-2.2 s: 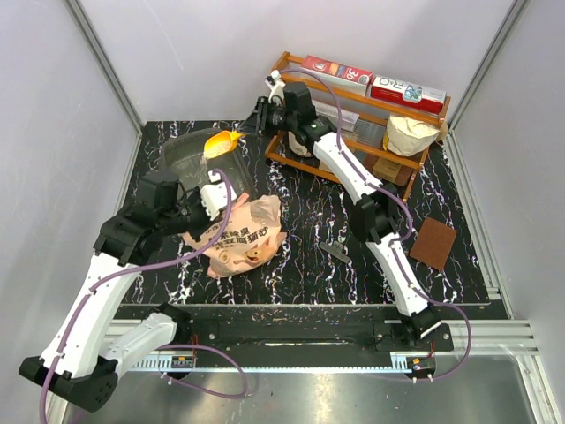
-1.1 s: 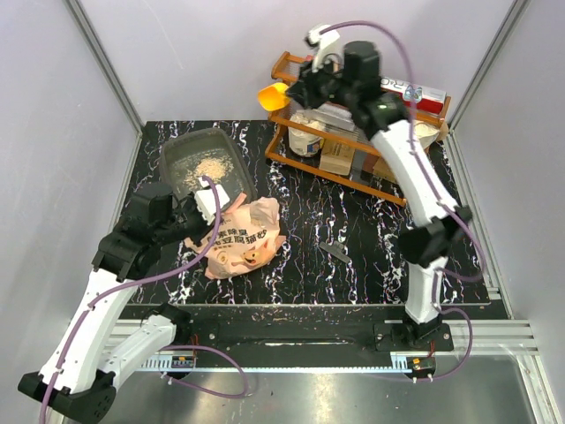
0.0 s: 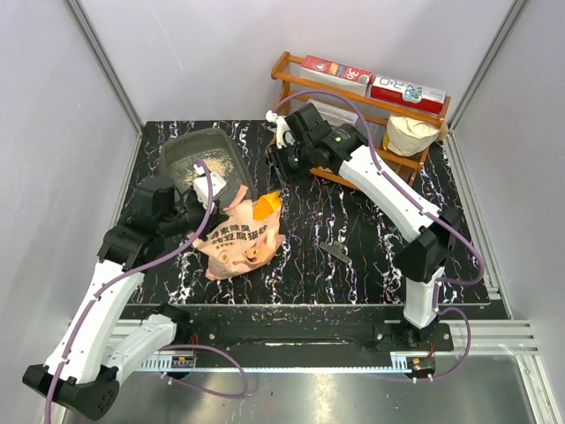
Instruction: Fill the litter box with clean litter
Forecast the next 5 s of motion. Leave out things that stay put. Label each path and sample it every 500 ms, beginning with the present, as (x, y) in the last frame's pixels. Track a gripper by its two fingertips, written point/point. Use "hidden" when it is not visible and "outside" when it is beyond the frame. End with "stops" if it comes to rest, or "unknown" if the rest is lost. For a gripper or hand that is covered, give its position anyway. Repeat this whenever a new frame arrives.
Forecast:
yellow plastic scoop: (268, 201) (268, 206) (264, 210) (270, 200) (274, 192) (278, 189) (276, 170) (259, 146) (229, 139) (214, 130) (254, 111)
robot's left gripper: (229, 215)/(229, 215) (232, 212)/(232, 212) (233, 209)/(233, 209) (231, 209)/(231, 209) (231, 207)/(231, 207) (230, 206)/(230, 206) (227, 207)/(227, 207) (226, 216)/(226, 216) (225, 220)/(225, 220) stops
robot's right gripper: (271, 189)/(277, 187) (266, 201)/(272, 200) (264, 202)/(268, 202) (274, 187)/(277, 190) (286, 173)/(288, 177) (293, 172)/(294, 177) (305, 166)/(306, 171) (282, 127)/(284, 132) (234, 134)/(239, 135) (220, 129)/(225, 124) (248, 121)/(253, 116)

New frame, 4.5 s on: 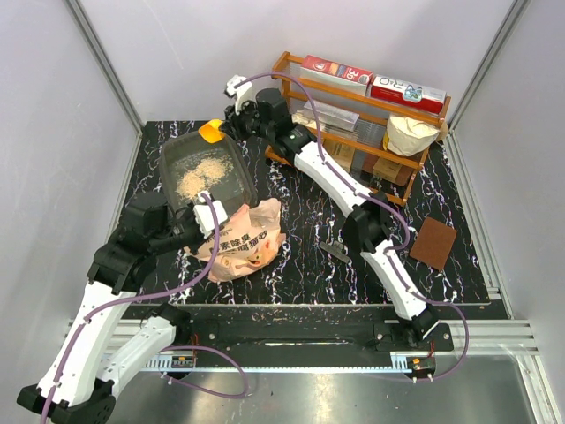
yellow plastic scoop: (214, 130) (254, 111) (265, 132) (269, 164) (273, 195) (269, 206) (266, 210) (274, 204) (280, 195) (284, 191) (271, 170)
robot's left gripper: (223, 225)/(223, 225) (225, 221)/(225, 221) (225, 214)/(225, 214) (226, 214)/(226, 214) (234, 210)/(234, 210) (240, 209)/(240, 209) (242, 207)/(242, 207) (238, 209)/(238, 209) (234, 207)/(234, 207) (232, 206)/(232, 206) (226, 215)/(226, 215)
robot's right gripper: (220, 128)/(224, 124) (252, 117)/(256, 112) (295, 142)/(297, 139) (271, 186)/(274, 182) (273, 187)/(279, 185) (267, 201)/(273, 200) (261, 207)/(266, 207) (280, 192)/(282, 196) (294, 175)/(295, 179) (301, 172)/(301, 178) (303, 151)/(303, 156)

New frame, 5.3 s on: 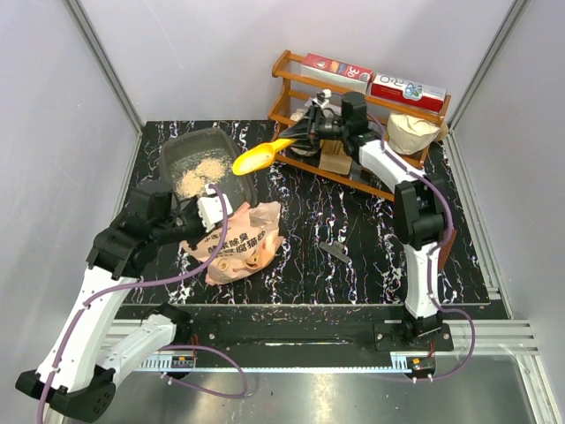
yellow plastic scoop: (260, 155) (231, 148) (223, 152) (243, 145) (276, 151) (276, 193) (266, 204) (269, 207) (268, 211) (268, 216) (272, 211)
robot's left gripper: (222, 223)/(222, 223) (224, 232)/(224, 232) (224, 232)/(224, 232) (218, 205)/(231, 228) (226, 207)/(232, 216) (231, 214)/(231, 214) (226, 209)/(235, 225) (237, 218)/(237, 218) (239, 221)/(239, 221) (244, 217)/(244, 217) (244, 217)/(244, 217)
robot's right gripper: (279, 138)/(280, 143) (226, 139)/(231, 140) (226, 140)/(231, 137) (236, 122)/(240, 117) (283, 138)/(287, 133) (276, 175)/(279, 170) (265, 188)/(269, 184) (266, 196)/(271, 193) (268, 199)/(274, 197) (262, 207)/(268, 206) (266, 205)/(270, 207)

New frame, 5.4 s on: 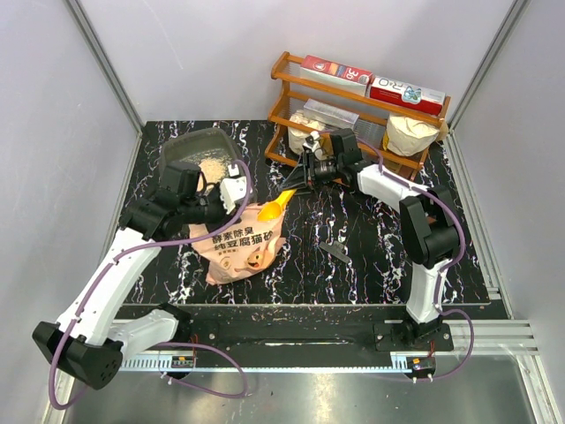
yellow plastic scoop: (275, 207) (275, 200) (280, 196) (277, 175) (260, 147) (228, 137) (216, 142) (225, 142) (280, 146) (272, 200) (272, 201)
robot's left gripper: (240, 219)/(240, 219) (237, 219)/(237, 219) (236, 220)/(236, 220) (232, 223)/(232, 223) (230, 230)/(230, 230) (226, 235)/(226, 235) (224, 238)/(224, 238) (226, 237)/(226, 237) (228, 231)/(228, 231) (228, 229)/(228, 229) (233, 221)/(233, 221)
robot's right gripper: (280, 190)/(282, 194) (282, 180)/(283, 184) (293, 175)/(293, 180) (296, 161)/(296, 166) (269, 120)/(272, 124) (238, 118)/(244, 119) (220, 128)/(225, 126) (227, 125)/(231, 121) (291, 134)/(292, 129) (265, 186)/(265, 181) (263, 187)/(267, 183)

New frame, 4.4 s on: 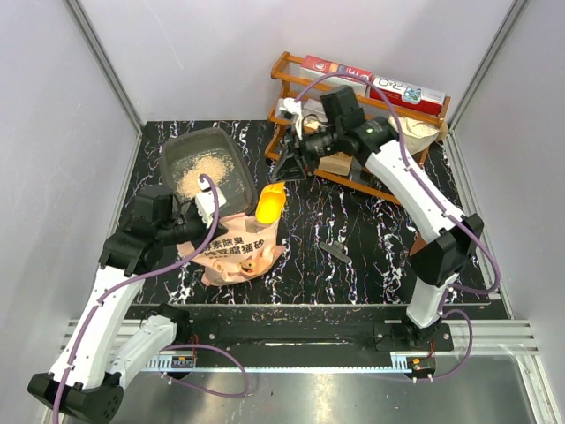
yellow plastic scoop: (272, 200) (272, 201) (272, 200) (271, 207) (273, 207) (274, 204) (274, 205) (273, 211) (272, 216) (277, 209) (282, 197)
pink cat litter bag: (236, 248) (238, 244) (241, 240) (242, 241) (242, 241) (245, 239) stops
robot's left gripper: (228, 229)/(228, 229) (231, 224)/(231, 224) (238, 216)/(238, 216) (241, 217)/(241, 217) (241, 217)/(241, 217) (249, 214)/(249, 214) (248, 212)/(248, 212) (248, 209)/(248, 209) (250, 207)/(250, 207) (250, 209)/(250, 209) (241, 208)/(241, 208)
robot's right gripper: (271, 179)/(272, 174) (261, 189)/(264, 185) (267, 178)/(272, 175) (267, 194)/(273, 191) (266, 188)/(271, 185) (257, 199)/(262, 196) (273, 198)/(278, 194) (270, 200)/(275, 198) (270, 207)/(274, 207) (286, 193)/(289, 196) (286, 177)/(289, 181)

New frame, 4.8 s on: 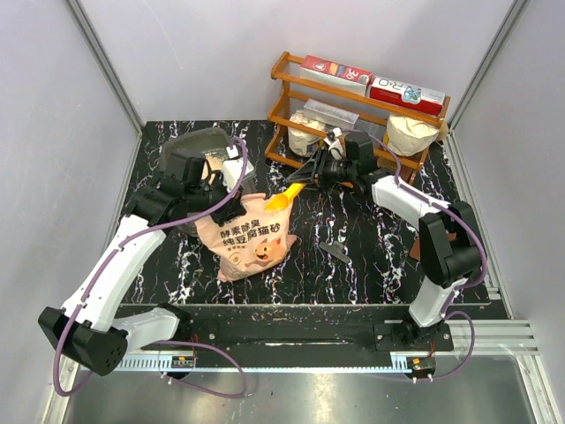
yellow plastic scoop: (282, 198) (280, 195) (279, 191) (282, 186) (285, 182) (286, 184) (277, 177) (250, 155) (227, 140) (209, 142) (206, 144)
pink cat litter bag: (247, 237) (244, 233) (243, 231) (244, 230) (244, 230) (242, 231) (241, 236) (241, 245) (242, 252) stops
robot's left gripper: (245, 210)/(245, 210) (237, 207)/(237, 207) (239, 208)/(239, 208) (244, 206)/(244, 206) (244, 207)/(244, 207) (243, 207)/(243, 207) (235, 217)/(235, 217) (231, 236)/(231, 236) (227, 242)/(227, 242) stops
robot's right gripper: (288, 180)/(291, 184) (284, 174)/(286, 178) (284, 172)/(287, 176) (289, 164)/(293, 167) (295, 165)/(296, 169) (299, 166)/(299, 171) (301, 153)/(301, 158) (277, 114)/(278, 119) (237, 117)/(242, 119) (209, 122)/(214, 120) (201, 142)/(205, 137)

